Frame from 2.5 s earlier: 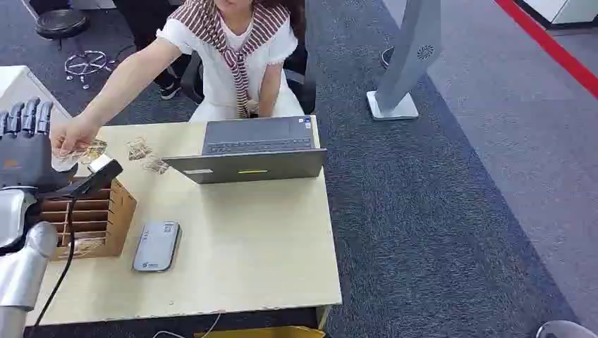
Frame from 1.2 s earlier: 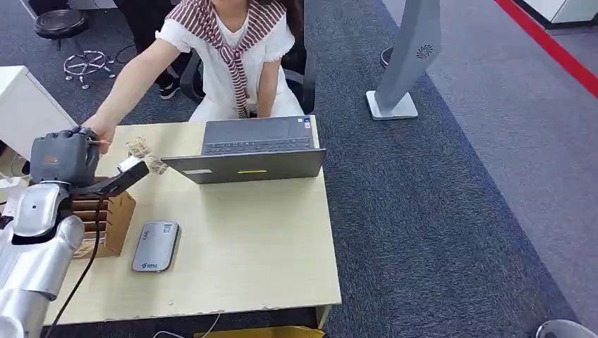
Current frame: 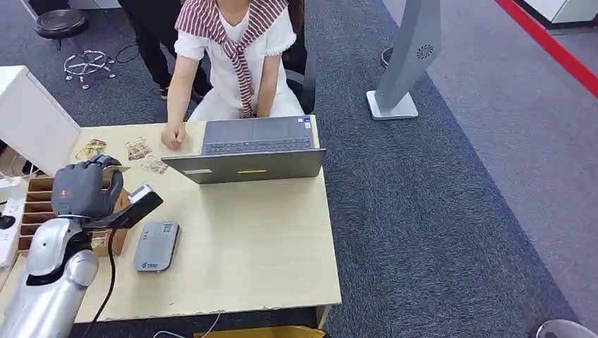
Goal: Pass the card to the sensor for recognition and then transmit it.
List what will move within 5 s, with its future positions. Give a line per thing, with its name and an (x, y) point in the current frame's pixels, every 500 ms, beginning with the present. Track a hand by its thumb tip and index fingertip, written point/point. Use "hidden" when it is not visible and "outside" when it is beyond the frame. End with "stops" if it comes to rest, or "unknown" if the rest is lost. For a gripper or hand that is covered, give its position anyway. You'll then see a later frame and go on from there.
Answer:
printed picture card: (116, 169) (120, 174) (123, 179) (136, 202) (146, 221) (147, 222) (148, 226) (148, 232) (149, 237) stops
robot hand: (117, 174)/(117, 163) (120, 178)/(120, 168) (123, 183)/(123, 173) (136, 206)/(138, 196) (147, 226)/(149, 216) (148, 227)/(151, 217) (149, 231)/(152, 221) (150, 237)/(152, 226) (151, 243)/(152, 231) stops

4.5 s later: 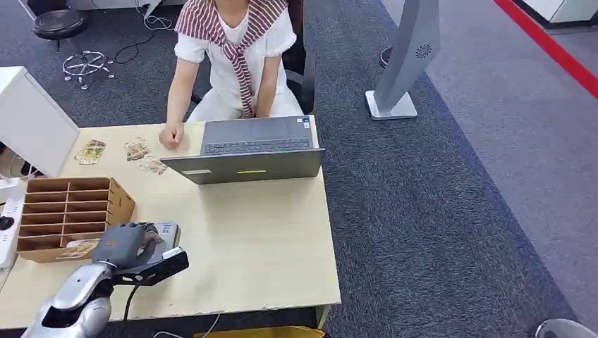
printed picture card: (150, 239) (150, 237) (133, 183) (115, 129) (112, 127) (114, 125) (126, 132) (140, 141) (150, 148) stops
robot hand: (153, 244)/(154, 232) (153, 242)/(154, 231) (134, 187)/(135, 176) (114, 133)/(116, 121) (112, 133)/(114, 121) (117, 144)/(113, 102) (116, 184)/(109, 132) (112, 231)/(103, 177) (106, 269)/(95, 212) (89, 271)/(78, 214) (78, 271)/(64, 214)
human hand on the left: (175, 145)/(170, 147) (175, 145)/(170, 147) (138, 124)/(142, 135) (102, 104)/(114, 124) (106, 119)/(114, 131) (108, 120)/(115, 128) (121, 126)/(123, 131) (136, 133)/(134, 135) (169, 135)/(163, 136) (251, 117)/(245, 121) (247, 114)/(241, 120)

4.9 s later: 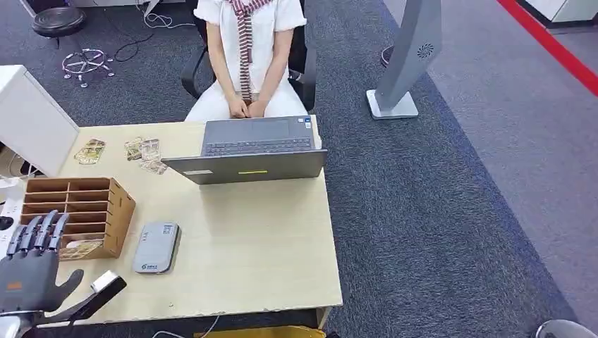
robot hand: (79, 272)/(66, 215) (73, 266)/(57, 210) (75, 264)/(60, 208) (81, 269)/(65, 214) (85, 271)/(70, 216) (86, 272)/(72, 217) (86, 271)/(71, 217) (84, 263)/(72, 227) (83, 259)/(73, 234) (81, 255)/(75, 239) (77, 244)/(74, 234)

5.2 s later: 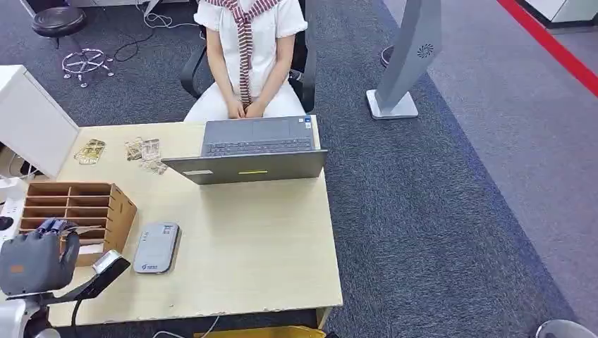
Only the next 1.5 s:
printed picture card: (81, 230) (81, 209) (80, 148) (108, 135)
robot hand: (74, 234)/(71, 225) (73, 213)/(72, 204) (71, 151)/(70, 141) (101, 139)/(100, 128)
human hand on the left: (243, 114)/(238, 120) (234, 108)/(230, 115) (117, 106)/(116, 117) (114, 126)/(116, 135)

